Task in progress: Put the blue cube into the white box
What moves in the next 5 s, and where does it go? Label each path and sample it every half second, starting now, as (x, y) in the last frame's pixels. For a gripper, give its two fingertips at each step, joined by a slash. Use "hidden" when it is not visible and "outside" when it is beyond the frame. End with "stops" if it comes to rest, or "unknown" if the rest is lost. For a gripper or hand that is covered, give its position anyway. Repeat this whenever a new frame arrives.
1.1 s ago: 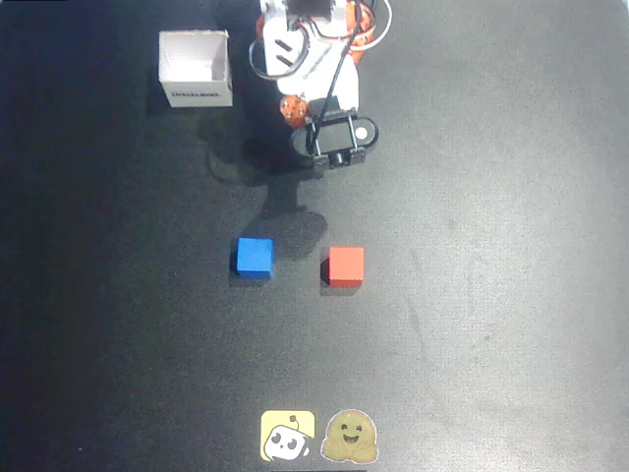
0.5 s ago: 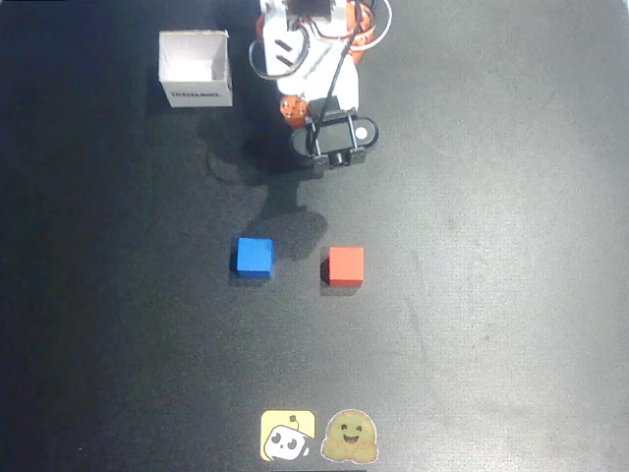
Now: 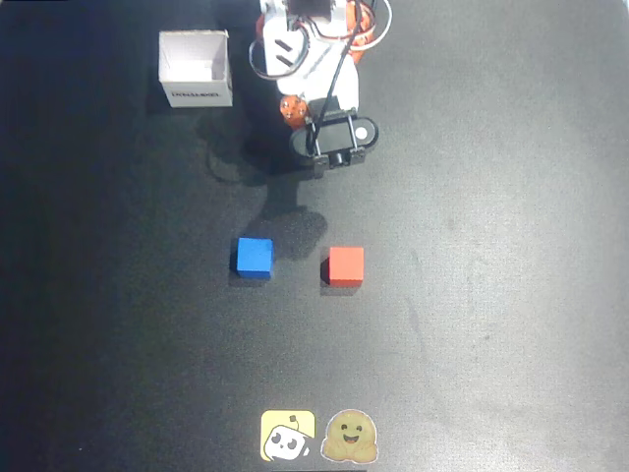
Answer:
blue cube: (255, 258) (255, 258) (255, 258) (255, 258) (253, 258) (251, 258) (250, 259) hidden (166, 92) (176, 72) (185, 56)
gripper: (317, 170)/(317, 170) (316, 168)/(316, 168) (291, 192)/(291, 192) (269, 258)/(270, 245) (258, 282)/(261, 255) (253, 290)/(257, 264) (252, 295)/(255, 278) (223, 225)/(232, 206) (151, 136)/(165, 121) (158, 80)/(174, 66) (163, 71)/(179, 58)

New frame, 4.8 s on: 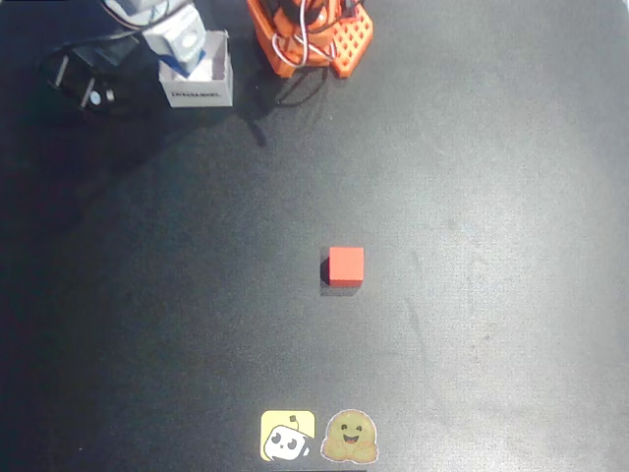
gripper: (160, 73)/(176, 60) (167, 72)/(183, 58) (165, 64)/(190, 38) (174, 174)/(174, 174) (290, 224)/(290, 224) (294, 193)/(294, 193) (297, 201)/(297, 201) (298, 168)/(298, 168) stops

